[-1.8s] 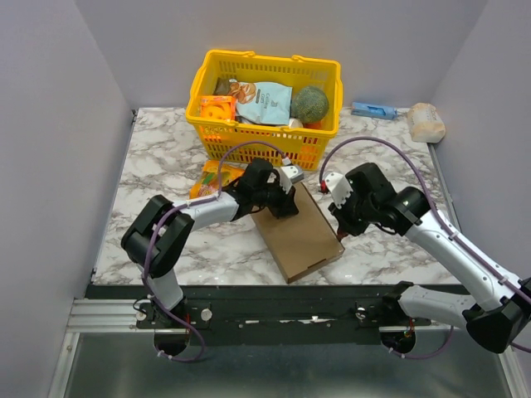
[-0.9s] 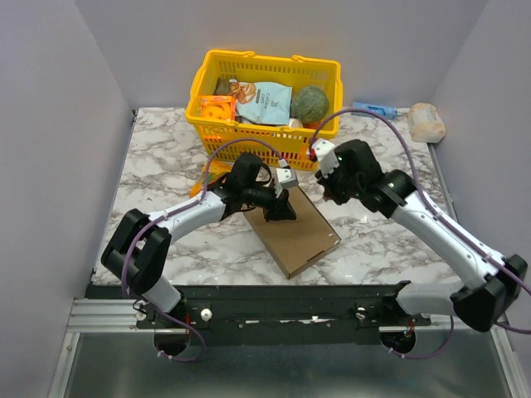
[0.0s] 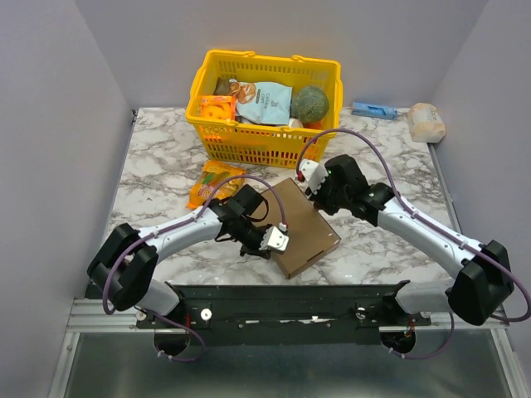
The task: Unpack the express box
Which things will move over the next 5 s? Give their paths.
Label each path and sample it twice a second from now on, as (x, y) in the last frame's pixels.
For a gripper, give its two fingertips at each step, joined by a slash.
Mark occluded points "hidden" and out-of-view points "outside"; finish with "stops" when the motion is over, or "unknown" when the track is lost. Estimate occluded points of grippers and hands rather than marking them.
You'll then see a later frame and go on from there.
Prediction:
brown cardboard box: (293, 229) (286, 228) (280, 226) stops
red utility knife: (319, 202) (323, 186) (327, 178) (330, 198) (332, 200) (334, 202) (338, 205) (341, 206) hidden hidden hidden
robot's left gripper: (270, 258)/(270, 258) (277, 250)/(276, 251) (286, 225)/(286, 226) (293, 228)/(293, 229) (292, 230)/(292, 231) (292, 230)/(292, 231) (292, 231)/(292, 231) (293, 229)/(294, 230) (301, 197)/(303, 204) (275, 198)/(278, 205) (264, 231)/(264, 231)
robot's right gripper: (316, 203)/(319, 199) (299, 184)/(301, 179) (327, 177)/(330, 173) (328, 198)/(331, 194) (331, 199)/(333, 195) (332, 201)/(334, 197) (337, 207)/(340, 202) (344, 188)/(347, 183) (376, 199)/(380, 195) (384, 189)/(388, 186) (383, 186)/(387, 183)

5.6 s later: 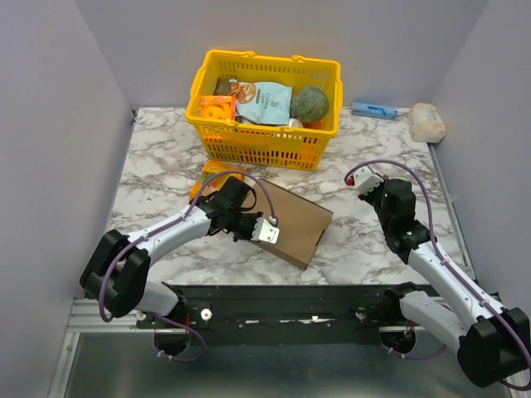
brown cardboard box: (281, 225) (278, 225) (270, 231) (275, 230) (290, 221) (300, 222) (304, 227) (290, 228) stops
robot's left gripper: (261, 241)/(261, 241) (259, 241)/(259, 241) (251, 242)/(250, 246) (248, 249)/(245, 255) (268, 239)/(268, 239) (278, 242)/(278, 242) (279, 251)/(279, 251) (267, 240)/(262, 250) (258, 193)/(266, 203) stops
robot's right gripper: (382, 182)/(386, 179) (382, 182)/(387, 178) (381, 181)/(385, 178) (378, 179)/(382, 176) (378, 180)/(382, 177) (376, 178)/(380, 175) (374, 179)/(378, 176) (374, 178)/(378, 175) (367, 183)/(372, 180) (375, 207)/(377, 203) (369, 230)/(376, 207)

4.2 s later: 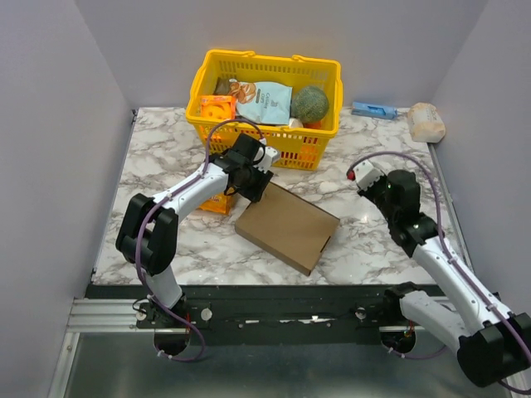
brown cardboard box: (287, 229) (287, 229) (287, 229) (287, 229) (288, 229) (290, 226) (290, 216) (296, 225) stops
robot's left gripper: (250, 193)/(260, 200) (256, 195)/(265, 201) (251, 189)/(260, 195) (240, 236)/(240, 236) (240, 237)/(240, 238) (242, 234)/(243, 235) (249, 222)/(250, 224) (254, 218)/(256, 221) (253, 214)/(262, 220) (268, 218)/(268, 217) (265, 217)/(265, 217)
robot's right gripper: (376, 180)/(380, 177) (373, 216)/(378, 204) (365, 232)/(371, 205) (323, 204)/(332, 189) (307, 209)/(316, 195) (304, 216)/(310, 206) (295, 200)/(300, 190) (287, 200)/(291, 189) (322, 207)/(336, 201) (319, 217)/(330, 214) (314, 203)/(321, 200)

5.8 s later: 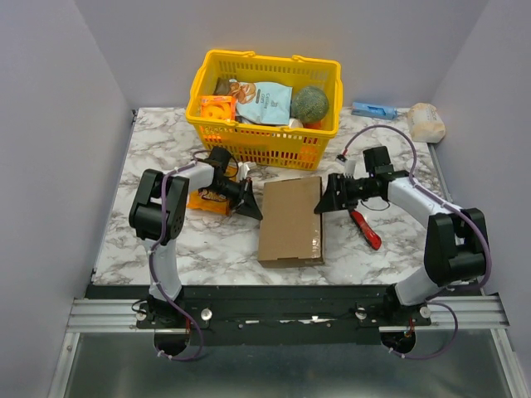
brown cardboard box: (291, 221) (289, 213) (280, 211) (280, 211) (271, 211) (265, 212) (265, 212) (265, 212) (265, 212) (267, 216) (269, 219)
robot's left gripper: (261, 217)/(261, 217) (259, 219)/(259, 219) (265, 221)/(265, 221) (255, 218)/(256, 218) (252, 225)/(252, 225) (255, 230)/(255, 232) (223, 156)/(227, 159) (219, 153)/(220, 154) (238, 166)/(240, 167) (236, 187)/(238, 188) (234, 202)/(234, 202)
robot's right gripper: (315, 211)/(327, 210) (307, 195)/(313, 195) (298, 193)/(306, 191) (296, 183)/(304, 180) (278, 179)/(285, 173) (263, 177)/(272, 169) (314, 212)/(321, 199) (303, 247)/(304, 231) (295, 243)/(299, 226) (303, 211)/(313, 198) (319, 233)/(323, 226)

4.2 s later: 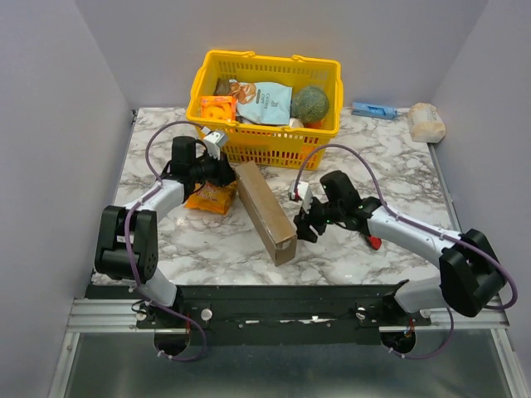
brown cardboard box: (265, 213) (268, 217) (270, 220) (270, 219) (274, 213) (278, 205) stops
red utility knife: (363, 226) (363, 226) (363, 226) (363, 226) (363, 226) (363, 226) (363, 226) (363, 226) (364, 226) (363, 181) (340, 160)
robot's left gripper: (238, 174)/(240, 175) (235, 189)/(236, 190) (248, 230)/(248, 230) (270, 267)/(270, 267) (296, 258)/(296, 258) (314, 244)/(314, 246) (318, 249)/(316, 257) (315, 248)/(315, 276) (311, 249)/(311, 279) (274, 167)/(280, 201) (298, 152)/(294, 184)
robot's right gripper: (295, 235)/(300, 219) (313, 217)/(320, 206) (309, 217)/(313, 210) (268, 184)/(271, 177) (245, 166)/(246, 160) (235, 172)/(236, 165) (283, 132)/(292, 116) (356, 232)/(372, 216) (362, 234)/(376, 221) (372, 208)/(379, 202) (332, 177)/(334, 167)

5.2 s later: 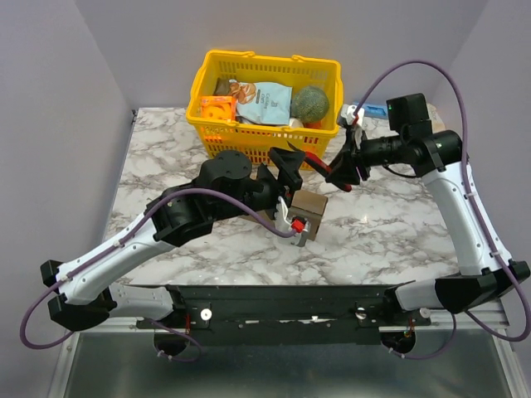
red utility knife: (322, 167) (324, 180) (315, 174) (307, 168) (301, 164) (305, 159) (313, 152) (317, 151) (319, 150) (342, 178) (358, 206)
robot's left gripper: (305, 156)/(297, 184) (314, 160)/(304, 180) (311, 164)/(304, 176) (302, 168)/(301, 173) (284, 172)/(285, 177) (298, 173)/(298, 177) (305, 171)/(305, 175) (311, 168)/(311, 172) (313, 167)/(313, 171) (271, 161)/(277, 176) (224, 172)/(224, 172)
robot's right gripper: (326, 177)/(328, 168) (324, 188)/(325, 177) (325, 193)/(326, 182) (329, 181)/(333, 163) (336, 164)/(341, 139) (319, 173)/(319, 149) (310, 169)/(310, 147) (307, 167)/(307, 148) (307, 155)/(307, 151) (338, 142)/(343, 139) (356, 205)/(361, 203)

